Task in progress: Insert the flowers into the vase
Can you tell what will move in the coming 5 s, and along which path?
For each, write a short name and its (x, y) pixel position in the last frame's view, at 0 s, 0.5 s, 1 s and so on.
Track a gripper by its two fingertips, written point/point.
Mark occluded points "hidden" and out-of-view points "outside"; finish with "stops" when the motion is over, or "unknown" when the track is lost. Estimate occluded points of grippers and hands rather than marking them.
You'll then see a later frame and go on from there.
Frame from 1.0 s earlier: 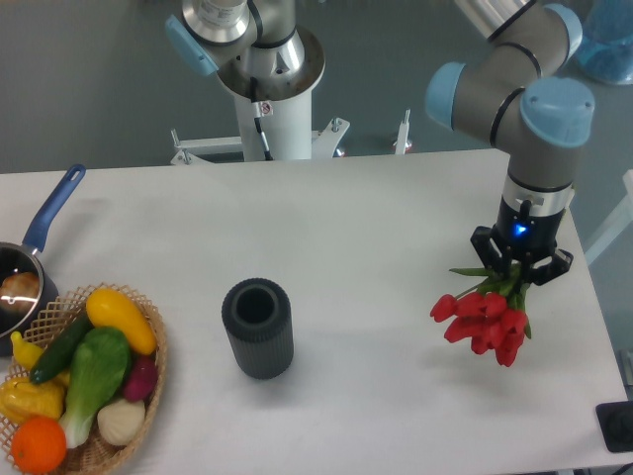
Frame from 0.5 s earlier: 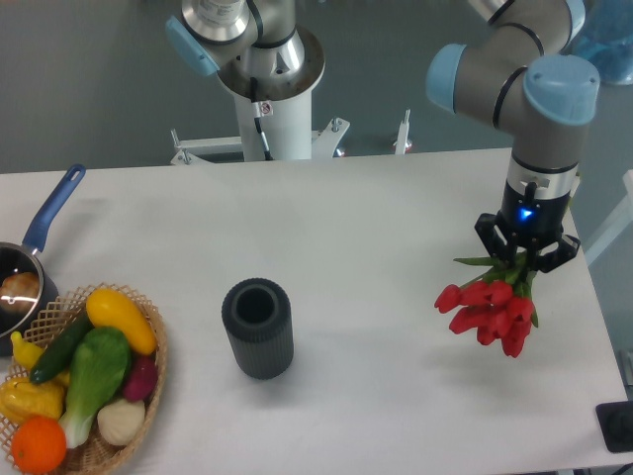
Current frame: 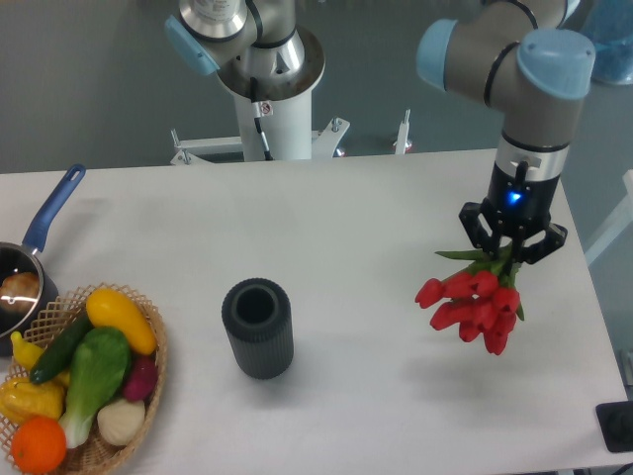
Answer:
red tulip bouquet: (476, 294) (429, 282) (375, 262) (313, 230) (279, 209) (249, 215) (227, 218) (219, 229) (222, 246) (228, 269) (235, 277)
gripper: (501, 271)/(501, 271) (466, 267)/(466, 267) (382, 248)/(382, 248) (334, 238)/(334, 238) (297, 228)/(297, 228) (265, 242)/(265, 242) (239, 241)/(239, 241) (234, 251)/(234, 250) (236, 265)/(234, 262) (250, 293)/(237, 274) (284, 316)/(254, 279)

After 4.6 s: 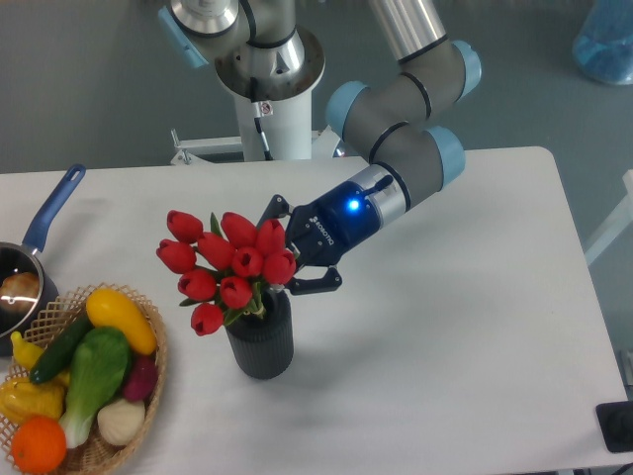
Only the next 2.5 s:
red tulip bouquet: (228, 271) (236, 278) (243, 285) (247, 289) stops
gripper: (252, 295)/(238, 274) (287, 318)/(255, 277) (300, 322)/(260, 273) (321, 319)/(277, 272) (381, 302)/(331, 261) (527, 277)/(464, 251)

